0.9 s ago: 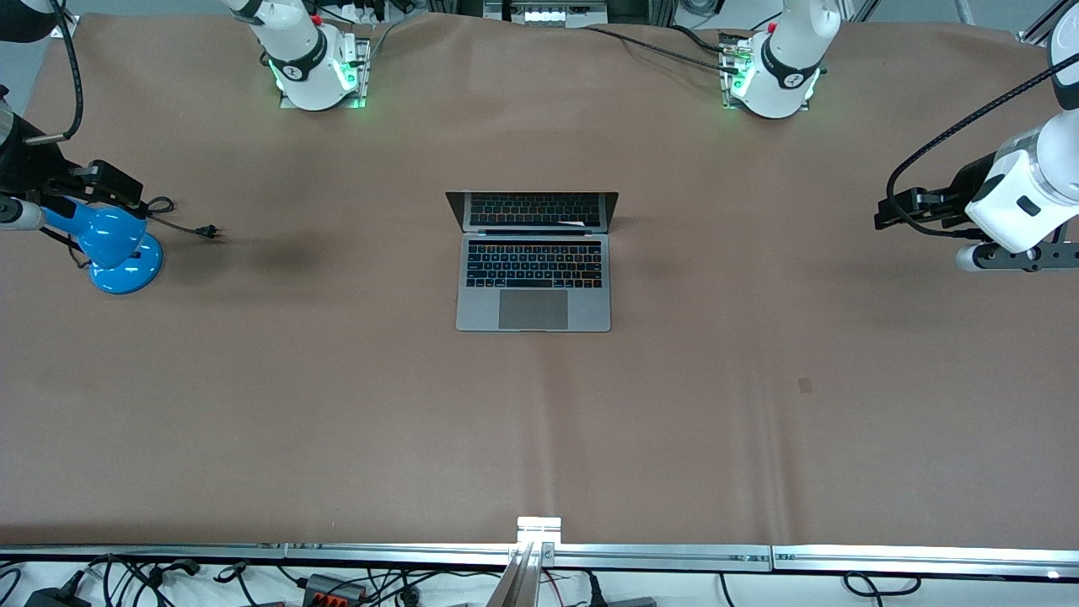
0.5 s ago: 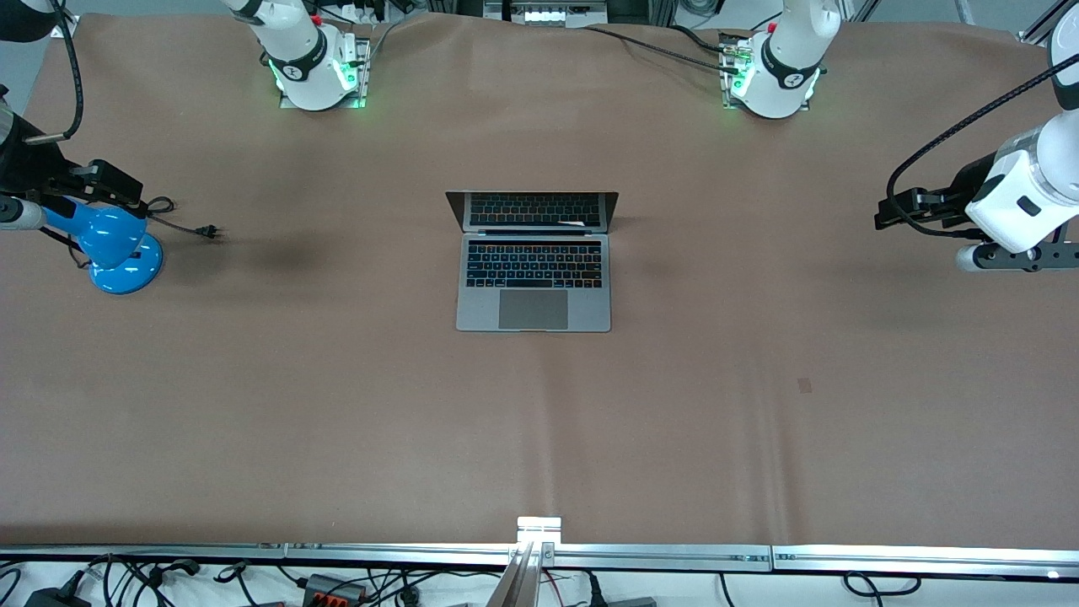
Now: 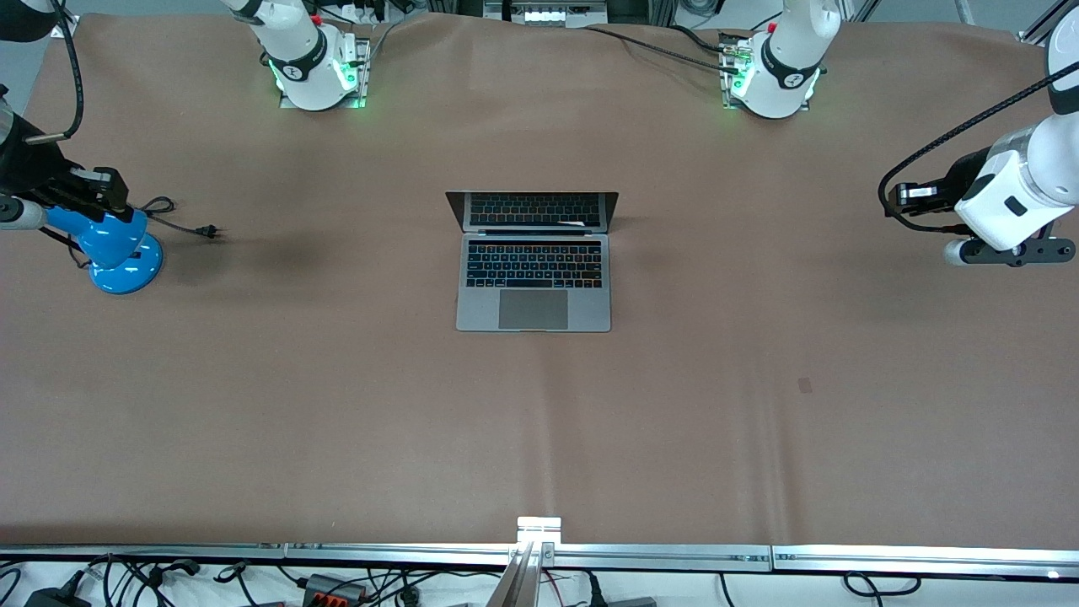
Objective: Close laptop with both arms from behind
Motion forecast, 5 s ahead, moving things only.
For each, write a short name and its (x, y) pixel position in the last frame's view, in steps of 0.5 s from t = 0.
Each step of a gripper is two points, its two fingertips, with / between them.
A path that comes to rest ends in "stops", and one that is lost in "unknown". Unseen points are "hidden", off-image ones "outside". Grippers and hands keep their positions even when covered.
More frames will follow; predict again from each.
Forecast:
robot's left gripper: (886, 210)/(909, 210) (869, 192)/(869, 192) (737, 198)/(737, 198) (628, 180)/(628, 180) (603, 177)/(603, 177) (599, 202)/(599, 202) (598, 234)/(599, 234) (601, 259)/(601, 259) (598, 274)/(599, 275) (597, 280)/(597, 280) (671, 271)/(671, 271)
robot's right gripper: (103, 217)/(129, 217) (138, 205)/(139, 205) (280, 183)/(280, 183) (405, 171)/(406, 171) (459, 162)/(459, 162) (482, 190)/(482, 190) (471, 223)/(472, 223) (478, 272)/(479, 272) (476, 300)/(477, 300) (477, 303)/(477, 303) (416, 300)/(417, 300)

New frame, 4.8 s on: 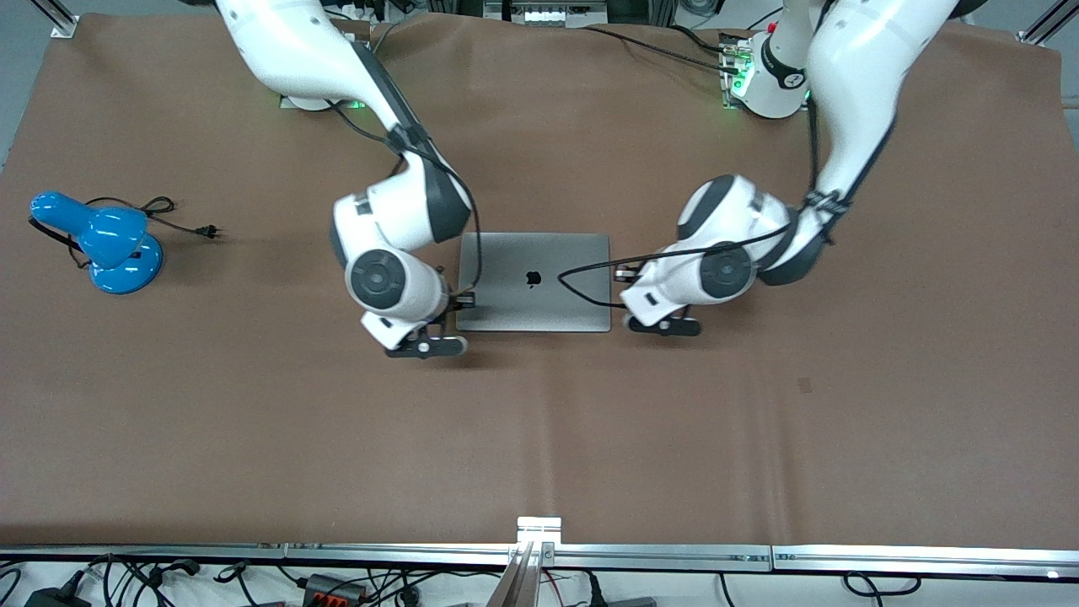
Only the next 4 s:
robot's left gripper: (630, 277)/(631, 277) (769, 243)/(771, 243) (873, 230)/(914, 230) (893, 239)/(958, 236) (888, 228)/(953, 226) stops
robot's right gripper: (448, 307)/(448, 307) (342, 300)/(357, 302) (218, 288)/(277, 293) (129, 293)/(191, 300) (61, 293)/(125, 298) (58, 288)/(124, 291) (60, 277)/(127, 279) (69, 247)/(135, 249) (91, 206)/(154, 207)

